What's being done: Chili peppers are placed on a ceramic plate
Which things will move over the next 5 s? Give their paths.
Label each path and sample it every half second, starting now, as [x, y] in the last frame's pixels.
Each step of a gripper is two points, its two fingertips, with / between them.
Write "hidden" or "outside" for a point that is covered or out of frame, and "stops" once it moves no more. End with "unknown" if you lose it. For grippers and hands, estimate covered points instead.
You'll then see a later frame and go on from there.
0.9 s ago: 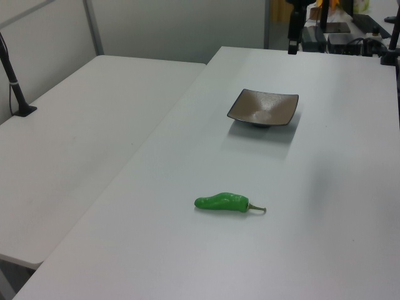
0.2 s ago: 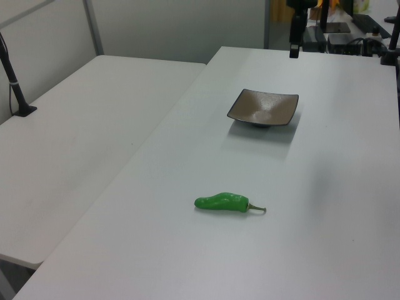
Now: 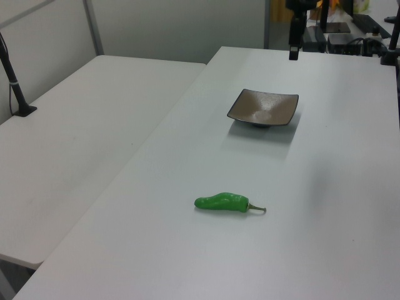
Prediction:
green chili pepper: [226, 202] [226, 202] [226, 202] [226, 202] [226, 202] [226, 202] [226, 202] [226, 202] [225, 200] [226, 165] [243, 106]
gripper: [297, 49]/[293, 60] [285, 64]/[282, 76] [274, 105]/[270, 121] [251, 148]/[241, 166] [238, 167]/[227, 185] [231, 179]/[221, 198] [231, 185]/[222, 206] [229, 193]/[223, 209] [228, 198]/[224, 207] [226, 166]/[222, 175] [246, 104]/[242, 110]

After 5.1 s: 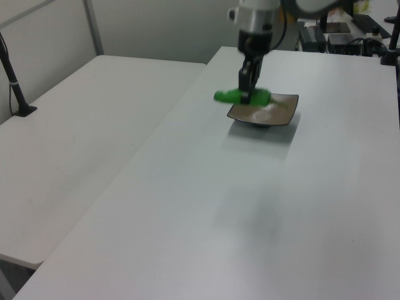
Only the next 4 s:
green chili pepper: [246, 97] [259, 67] [269, 65] [266, 82] [264, 100] [264, 103] [267, 106] [268, 109] [268, 111]
gripper: [249, 97]/[245, 103] [261, 67]/[257, 72] [271, 66]/[267, 70] [268, 83]/[264, 88] [266, 99]/[262, 104] [267, 103]/[263, 109] [268, 100]/[262, 109] [266, 77]/[257, 88] [295, 41]/[285, 52]

